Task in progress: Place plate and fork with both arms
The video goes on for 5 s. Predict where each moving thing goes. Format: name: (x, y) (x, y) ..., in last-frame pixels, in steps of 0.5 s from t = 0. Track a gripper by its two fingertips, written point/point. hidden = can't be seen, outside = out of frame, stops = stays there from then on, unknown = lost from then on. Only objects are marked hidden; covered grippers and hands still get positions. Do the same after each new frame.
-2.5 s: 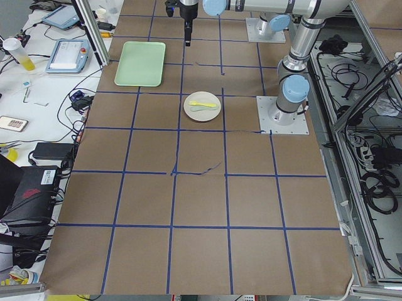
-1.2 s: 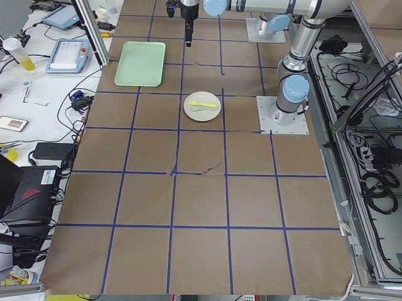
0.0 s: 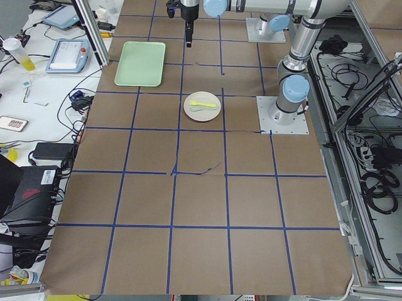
round white plate: (202, 106) (202, 106) (202, 106) (202, 106) (201, 107) (199, 106) (189, 96) (173, 83) (156, 71) (144, 63) (144, 61)
yellow plastic fork: (202, 104) (202, 104) (202, 104) (202, 104) (202, 105) (200, 104) (190, 93) (174, 81) (162, 73) hidden hidden
pale green spoon: (203, 108) (203, 108) (203, 108) (203, 109) (202, 109) (201, 109) (191, 98) (174, 86) (163, 78) hidden hidden
robot's left gripper: (189, 48)/(190, 36) (190, 68)/(190, 55) (196, 108)/(195, 95) (203, 126)/(202, 113) (205, 126)/(204, 119) (201, 122)/(201, 121) (190, 110)/(190, 110) (177, 99)/(177, 98) (156, 86)/(156, 85) (145, 75)/(145, 74) (144, 73)/(144, 72)

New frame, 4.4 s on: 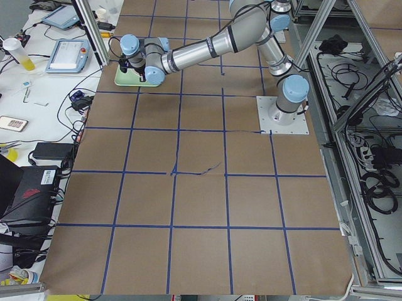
robot's left gripper: (147, 78)/(147, 77) (143, 72)/(143, 72) (144, 74)/(144, 73) (143, 74)/(144, 70) (154, 76)/(155, 62) (175, 77)/(176, 65) (184, 57)/(185, 46) (186, 49)/(187, 36) stops
robot's right gripper: (193, 1)/outside (193, 1)/outside (193, 1)/outside (193, 1)/outside (193, 1)/outside (193, 1)/outside (193, 1)/outside (193, 1)/outside (191, 3)/outside (178, 11)/(177, 2) (154, 36)/(156, 27)

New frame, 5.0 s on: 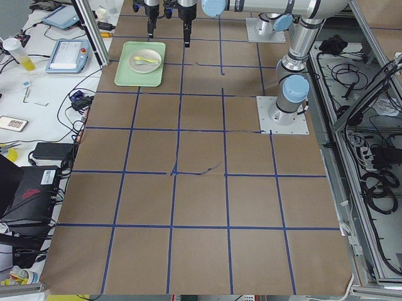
robot's right gripper: (152, 38)/(155, 29) (145, 54)/(150, 46) (147, 60)/(150, 54) (149, 61)/(151, 56) (150, 62)/(151, 59) stops

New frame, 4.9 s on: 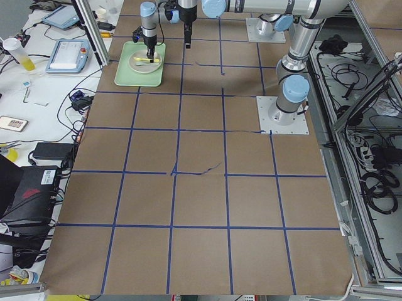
yellow plastic fork: (146, 60) (144, 51) (143, 44) (145, 46) stops
robot's right gripper: (152, 63)/(152, 62) (150, 55)/(150, 54) (150, 47)/(150, 46) (152, 48)/(152, 47) (151, 49)/(152, 48) (152, 50)/(152, 49) (151, 50)/(152, 44) (152, 42)/(152, 33) (168, 21)/(168, 11) (189, 2)/outside outside

